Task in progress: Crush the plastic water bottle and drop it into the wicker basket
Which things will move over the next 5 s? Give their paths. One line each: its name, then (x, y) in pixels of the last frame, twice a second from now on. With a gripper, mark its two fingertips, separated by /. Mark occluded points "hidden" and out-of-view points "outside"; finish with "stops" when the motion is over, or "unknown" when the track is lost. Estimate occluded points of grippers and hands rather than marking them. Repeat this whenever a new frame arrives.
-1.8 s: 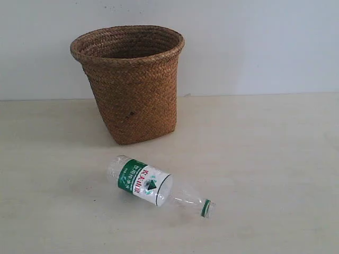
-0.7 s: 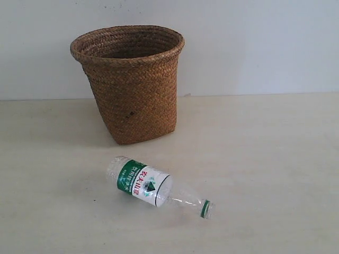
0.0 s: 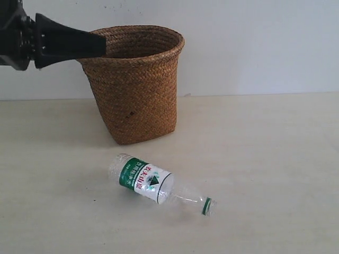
robot's left gripper: (110, 46)/(110, 47) outside (97, 8)/(98, 11) (132, 80)/(133, 82) (173, 87)/(173, 90) outside/(185, 1) (121, 65)/(122, 67) (140, 117)/(139, 119) (190, 191)/(188, 193) (229, 184)/(228, 187) (220, 185)/(211, 214)

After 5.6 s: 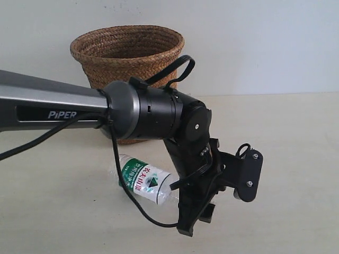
clear plastic water bottle: (156, 185) (156, 185) (156, 185) (155, 184) (154, 183) (176, 164) (198, 145) (146, 190) (114, 233) (120, 241) (152, 225)
robot's left gripper: (216, 196)/(208, 224) (216, 198)/(209, 222) (214, 203)/(207, 227) (216, 206)/(210, 225) (215, 203)/(211, 221) (264, 111)/(279, 126) (212, 73)/(233, 72) (96, 123)/(110, 109) (59, 205)/(68, 186) (58, 223)/(70, 199) (66, 156)/(70, 151)

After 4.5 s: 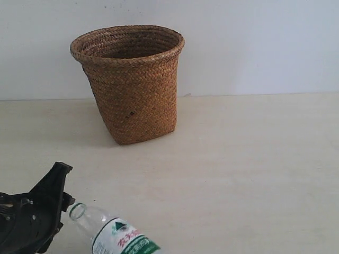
clear plastic water bottle: (120, 241) (152, 225) (170, 213) (184, 202) (179, 206) (175, 210) (180, 205) (179, 205) (171, 211) (167, 214) (163, 218)
robot's left gripper: (58, 223)/(70, 199) (66, 156)/(70, 151) (80, 98)/(81, 101) (97, 149)/(96, 151) (129, 142)/(128, 144) (134, 138)/(127, 153) (122, 162)/(109, 184) (134, 163)/(120, 184) (142, 162)/(128, 182) (148, 160)/(135, 176) (151, 162)/(139, 177)

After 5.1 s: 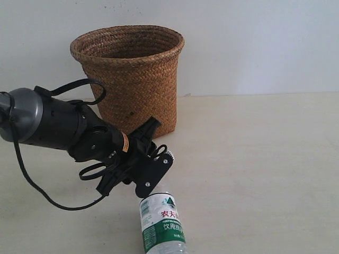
clear plastic water bottle: (162, 219) (164, 219) (158, 220) (158, 220) (158, 220) (161, 220) (172, 217) (175, 218) (179, 213) (180, 210) (180, 210)
robot's left gripper: (153, 158)/(140, 175) (152, 159)/(143, 172) (134, 161)/(130, 168) (98, 209)/(96, 212) (126, 236)/(124, 239) outside (157, 247)/(156, 250) (170, 253)/outside (196, 226)/(195, 228) (137, 169)/(136, 172) (119, 150)/(110, 178)

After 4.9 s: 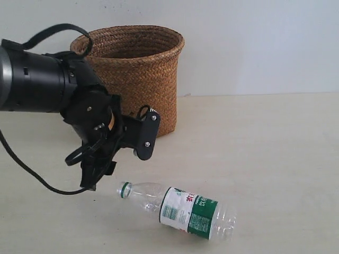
clear plastic water bottle: (180, 211) (181, 209) (181, 209) (182, 209) (178, 207) (165, 205) (158, 203) (159, 201) (161, 202) (159, 207) (159, 208)
robot's left gripper: (117, 141)/(108, 169) (120, 171)/(110, 200) (129, 184)/(117, 212) (133, 186)/(125, 205) (130, 191)/(123, 208) (113, 200)/(109, 218) (99, 194)/(96, 213) (100, 194)/(97, 212) (102, 197)/(100, 216) (100, 204)/(98, 223) (101, 205)/(99, 224)
robot's right gripper: outside outside outside outside outside outside outside (338, 121)/(338, 121) (229, 161)/(229, 161) (197, 161)/(197, 161) (172, 186)/(172, 186)

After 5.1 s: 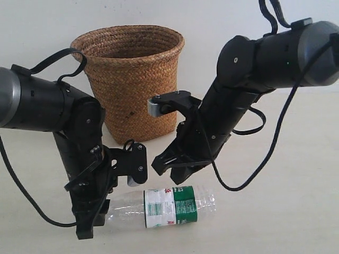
clear plastic water bottle: (159, 208) (159, 209) (159, 210) (158, 211) (158, 212) (157, 214) (156, 217) (158, 215) (160, 212) (160, 212) (157, 215)
robot's right gripper: (172, 181)/(172, 181) (194, 191)/(194, 191) (193, 196)/(193, 196) (186, 199)/(186, 199) (183, 211)/(183, 211) (182, 219)/(182, 219) (182, 229)/(182, 229) (179, 232)/(179, 232) (185, 200)/(185, 200) (180, 195)/(180, 195) (180, 226)/(180, 226)

